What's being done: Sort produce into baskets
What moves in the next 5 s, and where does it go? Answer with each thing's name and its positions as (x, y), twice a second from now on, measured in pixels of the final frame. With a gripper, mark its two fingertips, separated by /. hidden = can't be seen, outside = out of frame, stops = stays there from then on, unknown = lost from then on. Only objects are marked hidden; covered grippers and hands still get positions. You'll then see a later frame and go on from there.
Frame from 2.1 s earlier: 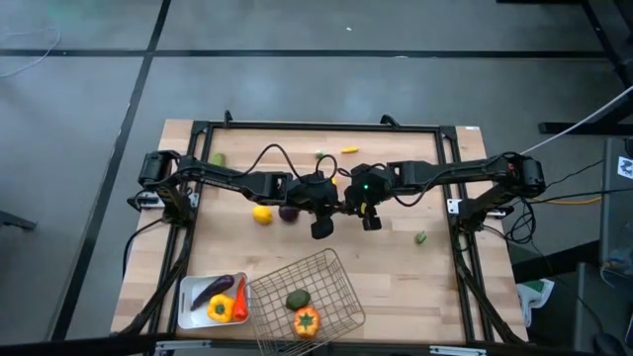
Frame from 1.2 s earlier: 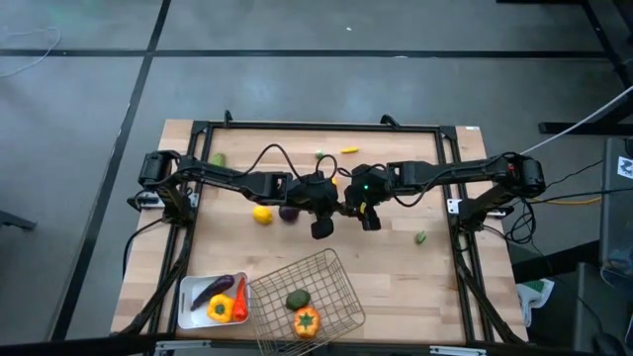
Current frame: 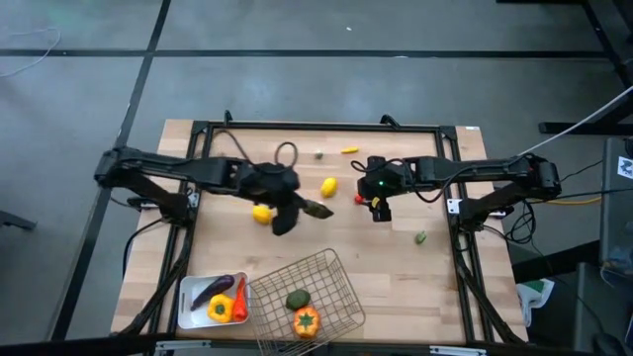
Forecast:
dark green artichoke: (318, 210) (268, 235) (226, 271) (228, 282) (235, 280) hidden (237, 275) stops
robot's left gripper: (306, 204)/(306, 205) (254, 226)/(254, 227) (220, 258)/(221, 259) (226, 270)/(227, 272) (235, 275)/(236, 276) (235, 274)/(239, 279) (238, 269)/(243, 277) (236, 244)/(241, 251) (241, 190)/(247, 196) (238, 160)/(245, 165) (221, 165)/(231, 170)

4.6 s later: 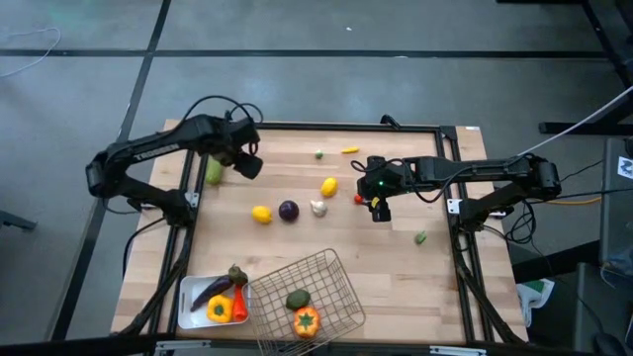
light green gourd: (216, 168) (216, 168) (216, 168) (217, 169) (222, 165) (218, 183) (207, 212) (185, 255) (184, 287) (184, 301) (186, 300)
robot's left gripper: (235, 161)/(243, 165) (219, 165)/(231, 172) (212, 163)/(228, 169) (209, 169)/(224, 173) (221, 170)/(231, 172) (237, 168)/(247, 171) (205, 218)/(217, 221) (183, 263)/(197, 265) (180, 292)/(193, 300) (178, 302)/(188, 312) (175, 297)/(187, 310)

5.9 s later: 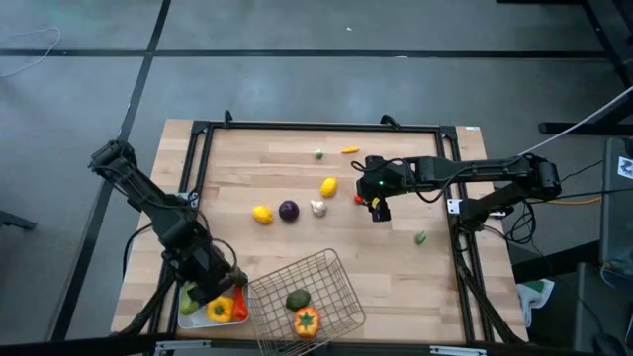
robot's left gripper: (183, 287)/(194, 301) (232, 232)/(243, 240) (247, 194)/(260, 201) (278, 171)/(290, 179) (280, 167)/(292, 174) (281, 168)/(294, 176) stops
robot's right gripper: (359, 202)/(357, 183) (359, 201)/(357, 183) (359, 204)/(359, 185) (359, 201)/(360, 185) (358, 206)/(358, 190) (359, 205)/(359, 194) (358, 204)/(358, 197) (348, 202)/(348, 195) (335, 230)/(332, 221) (333, 277)/(329, 268) (316, 291)/(312, 282)

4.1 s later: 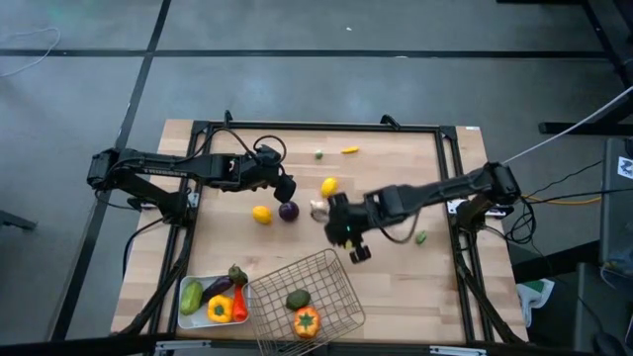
robot's left gripper: (281, 167)/(293, 177) (281, 168)/(293, 177) (282, 171)/(294, 180) (284, 176)/(296, 185) (284, 176)/(296, 185) (277, 185)/(291, 192) (277, 182)/(285, 195) (279, 182)/(282, 198) stops
robot's right gripper: (333, 240)/(329, 231) (332, 282)/(328, 273) (314, 290)/(310, 281) (310, 289)/(306, 279) (310, 294)/(302, 277) (310, 292)/(302, 274) (318, 281)/(310, 262) (344, 247)/(337, 227) (357, 206)/(357, 188) (354, 197)/(356, 180) (352, 196)/(354, 180)

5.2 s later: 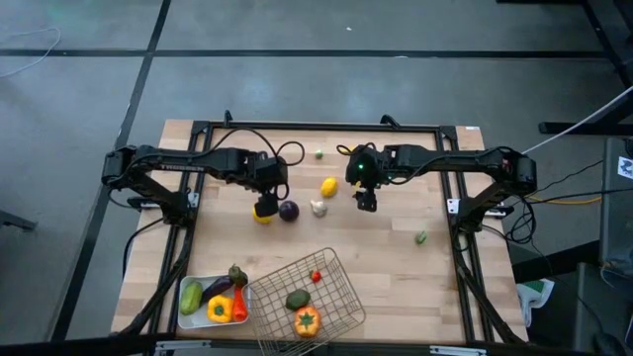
yellow lemon: (262, 215) (262, 215) (262, 215) hidden (264, 217) (265, 217) (267, 218) (292, 205) (300, 225) (304, 253) (307, 275)
orange bell pepper: (307, 321) (307, 321) (307, 321) (307, 321) (307, 321) (307, 321) (307, 321) (307, 321) (305, 316) (303, 308) (302, 302)
robot's left gripper: (274, 180)/(277, 196) (272, 183)/(276, 198) (265, 193)/(272, 207) (269, 199)/(266, 216) (263, 207)/(260, 222) (267, 208)/(264, 224) (267, 210)/(267, 222) (293, 198)/(294, 212) (305, 241)/(308, 254) (305, 274)/(306, 288) (308, 271)/(308, 285)

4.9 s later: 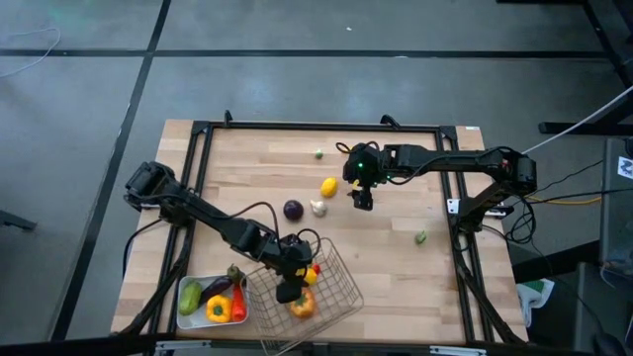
robot's left gripper: (308, 271)/(308, 285) (308, 270)/(308, 285) (308, 270)/(307, 285) (308, 270)/(307, 286) (309, 268)/(308, 290) (315, 269)/(310, 293) (317, 260)/(310, 285) (303, 209)/(301, 233) (297, 193)/(299, 215) stops
robot's right gripper: (348, 194)/(349, 177) (348, 194)/(349, 177) (348, 194)/(349, 177) (348, 194)/(349, 177) (348, 194)/(349, 177) (348, 194)/(349, 177) (340, 190)/(342, 174) (339, 190)/(336, 172) (331, 190)/(325, 174) (334, 193)/(326, 179) (336, 194)/(331, 184)

